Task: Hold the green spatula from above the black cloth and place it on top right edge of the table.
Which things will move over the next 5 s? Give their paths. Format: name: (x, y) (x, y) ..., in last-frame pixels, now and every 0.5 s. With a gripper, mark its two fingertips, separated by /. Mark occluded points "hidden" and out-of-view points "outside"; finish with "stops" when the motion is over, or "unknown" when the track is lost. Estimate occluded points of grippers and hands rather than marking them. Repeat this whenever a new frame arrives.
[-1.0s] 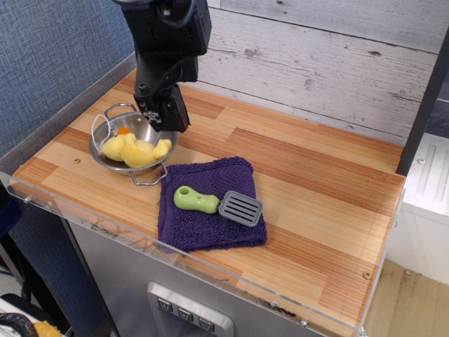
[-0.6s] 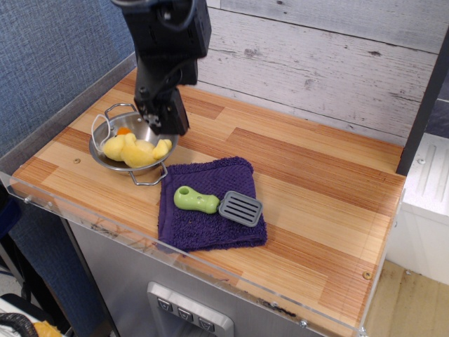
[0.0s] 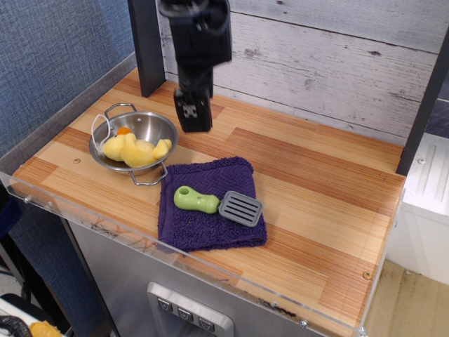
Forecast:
green-handled spatula with gray blade: (218, 205) (218, 205) (218, 205) (218, 205) (218, 205) (219, 207) (212, 176) (257, 150) (302, 124) (324, 153) (334, 157)
black robot gripper: (197, 131)/(202, 107) (198, 168)/(207, 136) (182, 193)/(196, 157) (180, 208)/(195, 172) (178, 224)/(194, 187) (180, 226)/(191, 198) (173, 194)/(181, 171) (218, 169)/(226, 146) (264, 144)/(270, 122) (291, 170)/(296, 148) (305, 172)/(310, 151)

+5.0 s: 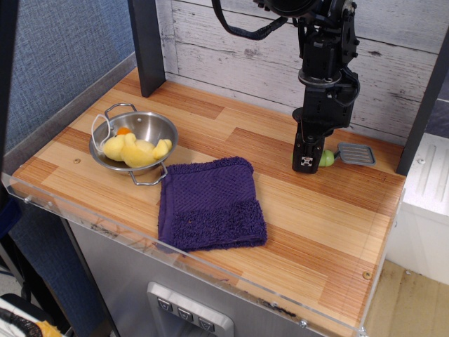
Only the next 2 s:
black robot gripper: (305, 172)/(310, 151) (305, 181)/(313, 147) (302, 185)/(310, 145) (300, 133)/(305, 98) (283, 84)/(289, 62)

